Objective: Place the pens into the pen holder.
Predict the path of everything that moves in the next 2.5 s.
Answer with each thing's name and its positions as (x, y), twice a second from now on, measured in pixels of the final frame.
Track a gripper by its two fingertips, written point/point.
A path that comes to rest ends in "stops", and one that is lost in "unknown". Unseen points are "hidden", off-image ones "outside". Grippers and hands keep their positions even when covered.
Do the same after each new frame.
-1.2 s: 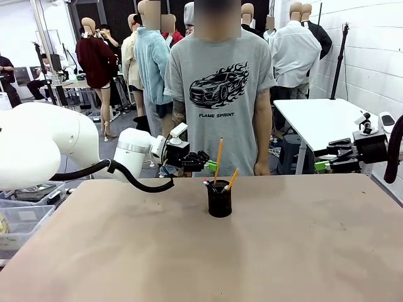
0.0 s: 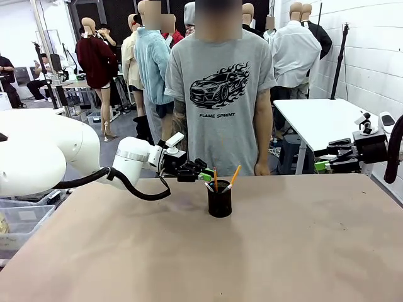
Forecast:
robot's left gripper: (212, 179)/(215, 175) (205, 164)/(213, 156) (182, 148)/(184, 140) (122, 146)/(120, 137) (67, 153)/(59, 146) (65, 155)/(56, 148)

